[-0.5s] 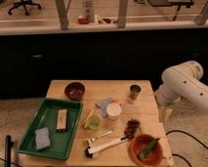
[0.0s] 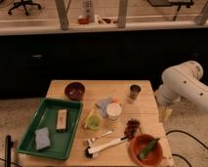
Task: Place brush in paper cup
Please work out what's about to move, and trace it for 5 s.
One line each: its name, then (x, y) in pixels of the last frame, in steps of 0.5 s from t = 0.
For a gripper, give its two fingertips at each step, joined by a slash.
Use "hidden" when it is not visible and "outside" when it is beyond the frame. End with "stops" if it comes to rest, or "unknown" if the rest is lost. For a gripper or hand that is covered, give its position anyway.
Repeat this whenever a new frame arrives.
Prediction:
robot's right gripper: (161, 121)/(155, 98) (161, 121)/(155, 98) (161, 121)/(155, 98) (158, 127)/(152, 103) (155, 133)/(148, 108) (154, 138)/(146, 114) (152, 144)/(143, 119) (150, 148)/(140, 123) (148, 152)/(137, 127) (146, 154)/(135, 129) (137, 151)/(128, 127)

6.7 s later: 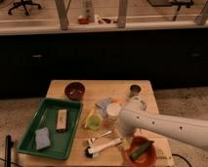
white dish brush with black bristles: (105, 147) (105, 147) (105, 147) (105, 148) (106, 149) (108, 148) (108, 144) (107, 142) (107, 139) (106, 137) (106, 135)
robot's right gripper: (126, 149)/(116, 127) (120, 153)/(110, 131) (117, 158)/(107, 135) (115, 157)/(109, 142) (113, 150)/(112, 147) (116, 147)/(115, 145) (115, 143)/(115, 142) (114, 140)/(114, 139) (116, 138)/(115, 136) (119, 137)/(118, 135) (120, 133)/(119, 131)

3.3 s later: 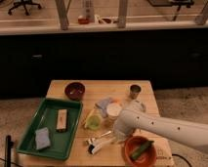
white dish brush with black bristles: (107, 143) (107, 140) (106, 138) (106, 136) (106, 134) (105, 131) (105, 129) (103, 128) (100, 127) (96, 127) (99, 126)
robot's right gripper: (114, 141)/(114, 140) (115, 138)/(114, 137) (117, 137)/(117, 136) (121, 136)/(120, 134) (120, 130)/(119, 128) (118, 127)/(117, 126) (116, 125)/(115, 124) (113, 123)/(112, 122) (109, 122)/(108, 120) (105, 121)/(104, 120) (108, 119)/(107, 118)

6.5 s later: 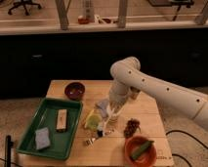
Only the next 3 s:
white dish brush with black bristles: (107, 121) (107, 117) (107, 113) (109, 111) (113, 116) (118, 122) (122, 128)
robot's right gripper: (114, 113)/(113, 112) (114, 110)/(113, 109) (115, 105)/(113, 105) (117, 103)/(116, 103) (124, 106)/(113, 99) (130, 108)/(110, 96) (130, 108)/(110, 97)

